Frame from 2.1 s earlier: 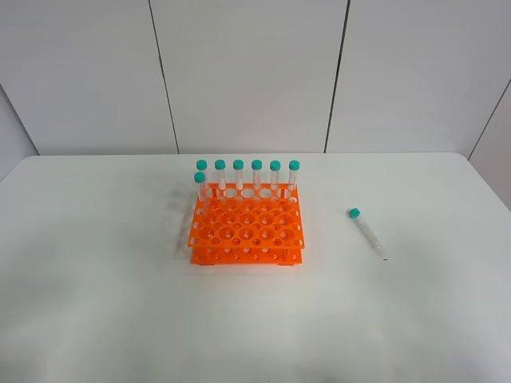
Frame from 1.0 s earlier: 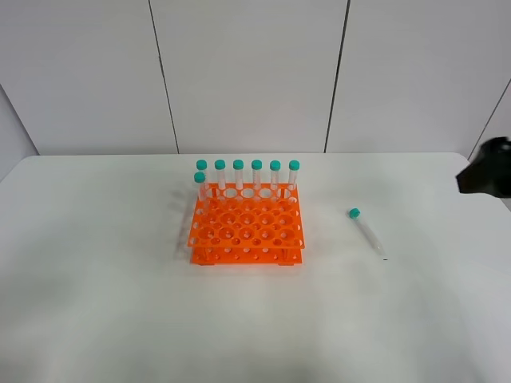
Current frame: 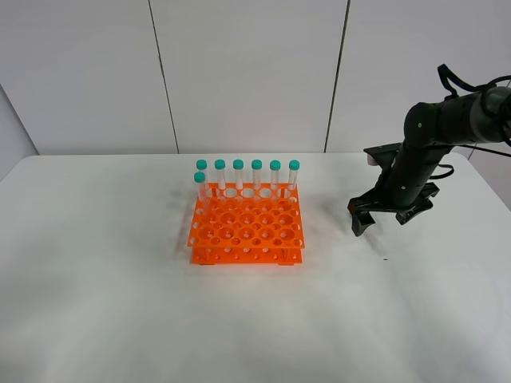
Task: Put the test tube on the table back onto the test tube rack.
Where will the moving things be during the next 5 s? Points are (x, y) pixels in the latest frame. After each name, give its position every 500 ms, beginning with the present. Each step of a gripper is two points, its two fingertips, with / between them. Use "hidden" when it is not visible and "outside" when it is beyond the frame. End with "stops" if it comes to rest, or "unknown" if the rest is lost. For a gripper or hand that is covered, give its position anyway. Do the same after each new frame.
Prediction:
clear test tube with green cap: (366, 231) (366, 231) (366, 231) (367, 231) (368, 223) (390, 193) (397, 181) (353, 186) (300, 205) (253, 217) (255, 212)
right gripper: (357, 235)/(402, 224) (351, 240)/(395, 230) (348, 243)/(390, 235) (351, 244)/(389, 236) (366, 235)/(377, 232) (388, 207)/(388, 197) (394, 197)/(386, 184) (351, 204)/(348, 195) (300, 224)/(296, 215) (257, 239)/(253, 228) (256, 233)/(252, 223)

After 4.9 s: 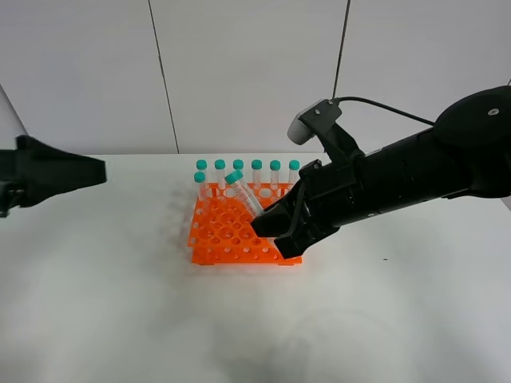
left gripper: (105, 172)/(99, 172) (206, 154)/(186, 173) (249, 172)/(225, 186) (254, 178)/(238, 186) (250, 179)/(241, 184) stops
right gripper: (256, 233)/(252, 223) (256, 234)/(252, 224) (254, 239)/(250, 228) (252, 240)/(248, 229) (243, 246)/(263, 214) (273, 232)/(303, 200) (329, 204)/(357, 189) (394, 194)/(454, 179) (429, 228)/(494, 218) (476, 284)/(509, 283) (508, 315)/(509, 315)

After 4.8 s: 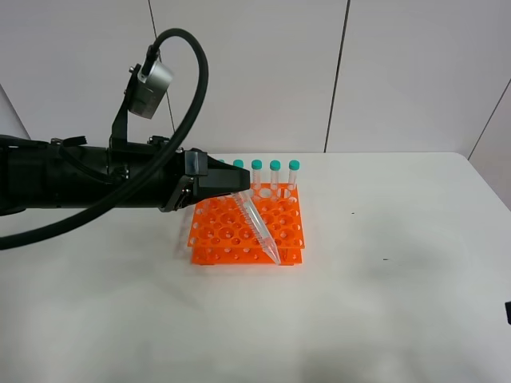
clear test tube with green cap: (252, 218) (254, 219) (256, 188) (240, 141) (213, 122) (198, 121) (225, 155) (215, 166) (220, 178) (221, 188) (223, 195)
left gripper: (249, 180)/(242, 183) (251, 180)/(244, 183) (248, 144)/(240, 150) (232, 97)/(225, 104) (212, 111)/(211, 91) (205, 139)/(208, 96) (245, 161)/(237, 133) (234, 160)/(222, 142) (239, 173)/(227, 152) (240, 183)/(228, 163) (243, 192)/(231, 172)

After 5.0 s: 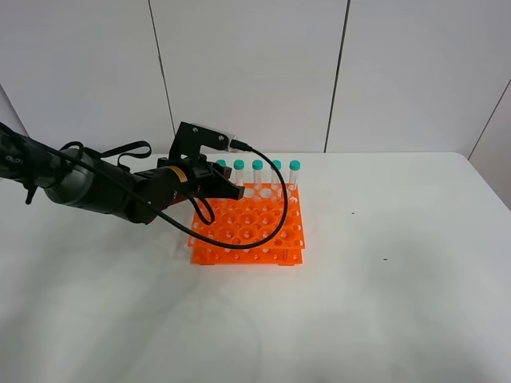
left gripper: (243, 192)/(231, 172) (243, 195)/(231, 174) (244, 198)/(232, 177) (242, 181)/(232, 160) (232, 155)/(222, 133) (204, 147)/(183, 132) (144, 165)/(108, 160) (89, 171)/(51, 172) (38, 253)/(20, 255) (5, 305)/(0, 307) outside

